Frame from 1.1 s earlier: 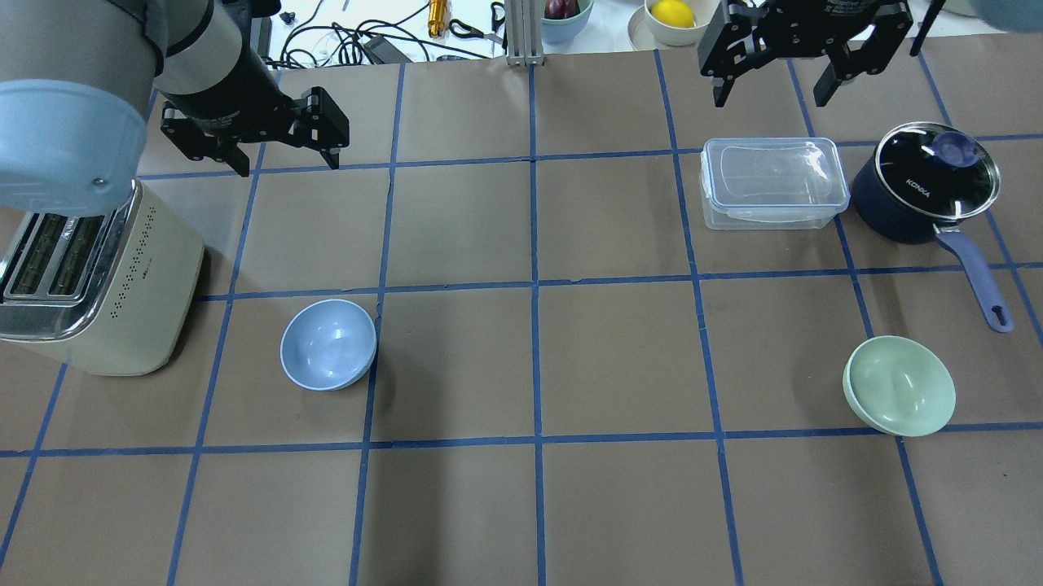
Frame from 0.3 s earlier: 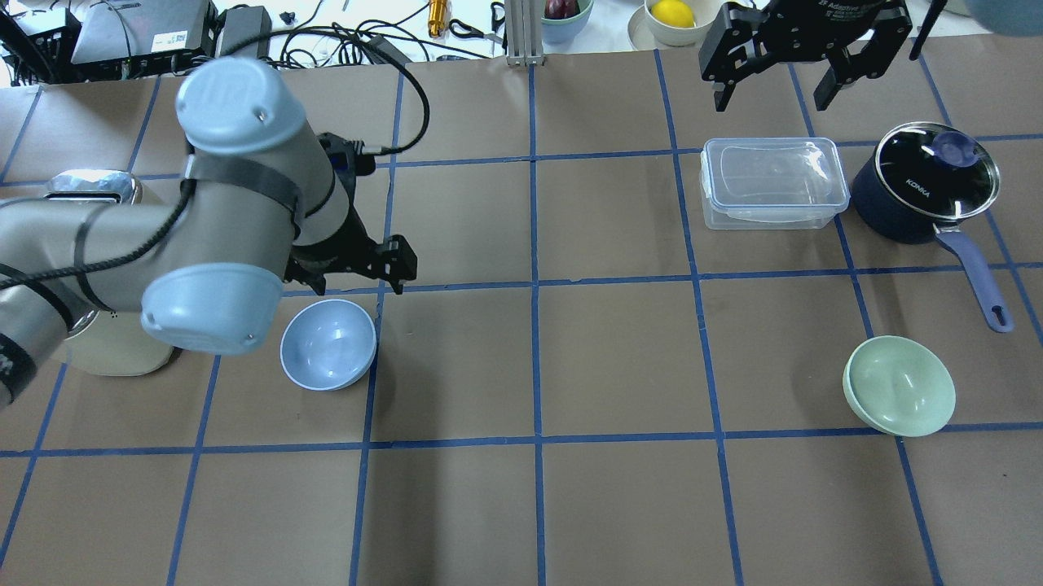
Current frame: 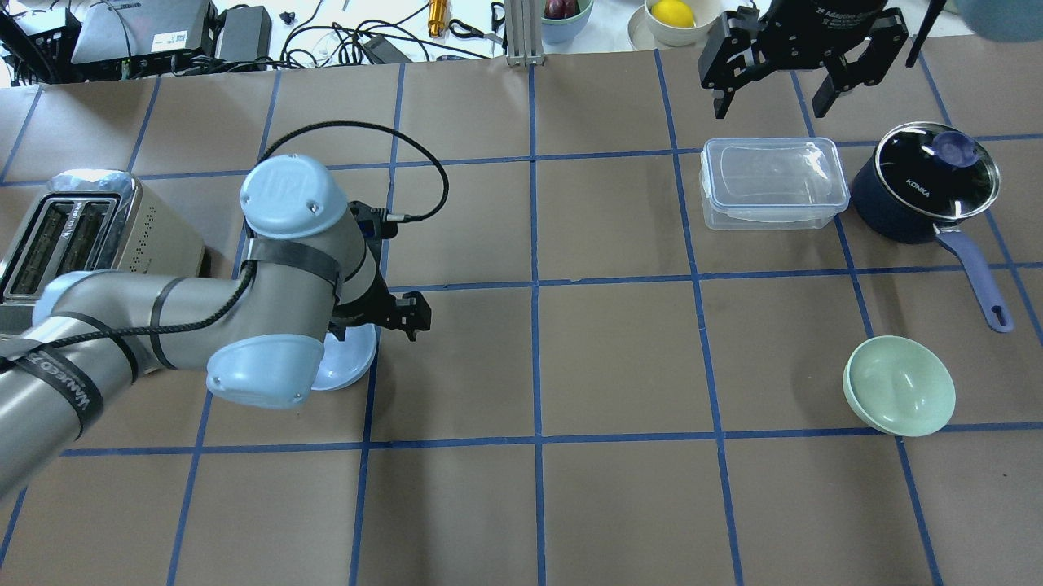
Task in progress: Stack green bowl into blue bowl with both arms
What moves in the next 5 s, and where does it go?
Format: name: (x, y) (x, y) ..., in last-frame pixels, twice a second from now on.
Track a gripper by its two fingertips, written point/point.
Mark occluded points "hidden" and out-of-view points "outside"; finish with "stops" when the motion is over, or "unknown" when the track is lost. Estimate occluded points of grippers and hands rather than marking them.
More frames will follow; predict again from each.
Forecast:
blue bowl: (328, 343) (328, 343) (343, 335) (412, 292) (488, 261) (514, 273) stops
green bowl: (900, 386) (900, 386) (900, 386) (900, 386) (900, 386) (900, 386) (898, 386) (896, 386) (873, 362) (794, 282) (608, 226)
robot's left gripper: (346, 332)/(410, 332) (348, 349)/(402, 350) (381, 344)/(391, 343) (452, 273)/(455, 272) (535, 248)/(537, 247) (548, 249)/(557, 245) (430, 178)/(490, 166) (283, 146)/(361, 146) (231, 168)/(313, 165) (225, 176)/(307, 170) (220, 172)/(303, 166)
robot's right gripper: (721, 113)/(811, 112) (721, 127)/(810, 127) (726, 129)/(815, 129) (809, 146)/(897, 147) (931, 212)/(1020, 213) (935, 309)/(1015, 322) (900, 367)/(968, 381) (918, 387)/(950, 394) (923, 374)/(927, 375) (841, 292)/(844, 293) (654, 237)/(656, 238)

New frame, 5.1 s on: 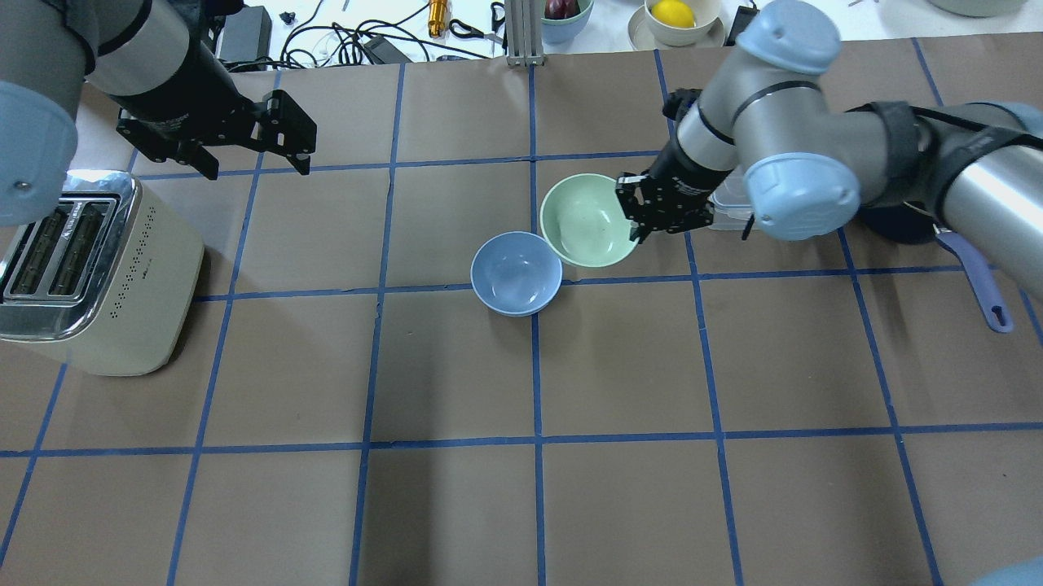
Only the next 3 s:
green bowl: (588, 220) (523, 243) (512, 254) (516, 266) stops
robot's right gripper: (639, 237)/(641, 237) (565, 255)/(568, 256) (558, 263)/(561, 264) (569, 224)/(619, 235) (686, 134)/(766, 148) (732, 115)/(826, 122) (731, 132)/(826, 138)

